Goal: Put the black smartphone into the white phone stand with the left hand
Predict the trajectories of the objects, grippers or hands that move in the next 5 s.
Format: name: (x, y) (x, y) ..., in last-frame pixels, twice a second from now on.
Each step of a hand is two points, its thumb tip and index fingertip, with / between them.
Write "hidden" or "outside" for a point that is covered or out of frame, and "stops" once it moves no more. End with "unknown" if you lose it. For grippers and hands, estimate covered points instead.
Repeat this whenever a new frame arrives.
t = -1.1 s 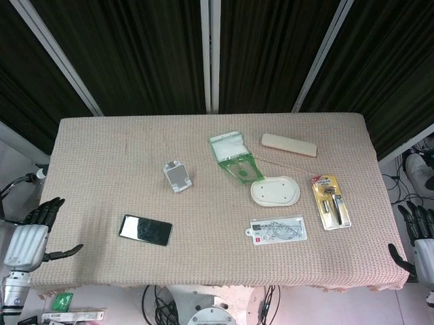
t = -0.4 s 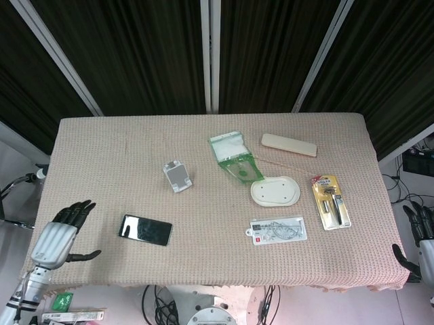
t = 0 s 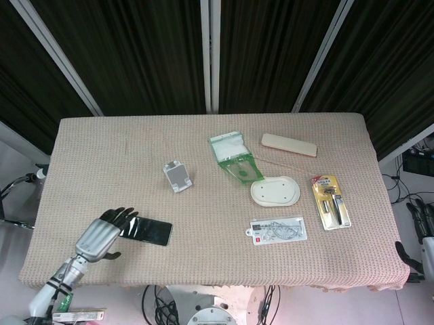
black smartphone: (146, 230) (146, 230) (146, 230) (146, 230) (146, 230) (146, 230) (147, 227) (143, 222) (135, 201) (150, 176) (169, 169)
left robot hand: (121, 254)/(138, 213) (126, 251)/(149, 213) (134, 247)/(157, 213) (137, 245)/(155, 215) (138, 244)/(155, 217) (138, 242)/(153, 217) (139, 239)/(154, 214) (136, 235)/(151, 208) (127, 213)/(145, 189) (147, 187)/(167, 171) (170, 183)/(191, 170)
right robot hand: (397, 242)/(408, 203) (401, 242)/(412, 204) (402, 242)/(412, 204) (400, 244)/(409, 205) (401, 246)/(410, 207) (401, 247)/(409, 208) (402, 248)/(410, 209) (401, 247)/(409, 209) (405, 247)/(413, 209) (409, 248)/(416, 216) (417, 249)/(416, 217)

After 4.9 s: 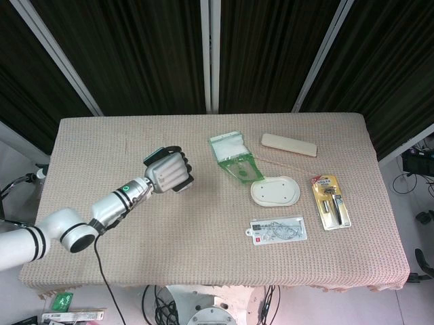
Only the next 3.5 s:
black smartphone: (168, 169) (174, 169) (175, 173) (177, 174) (177, 172) stops
left robot hand: (169, 183)/(190, 170) (174, 182)/(195, 173) (175, 185)/(196, 176) (176, 186)/(197, 178) (175, 185)/(196, 176) (173, 185)/(197, 174) (174, 186)/(202, 170) (174, 186)/(204, 165)

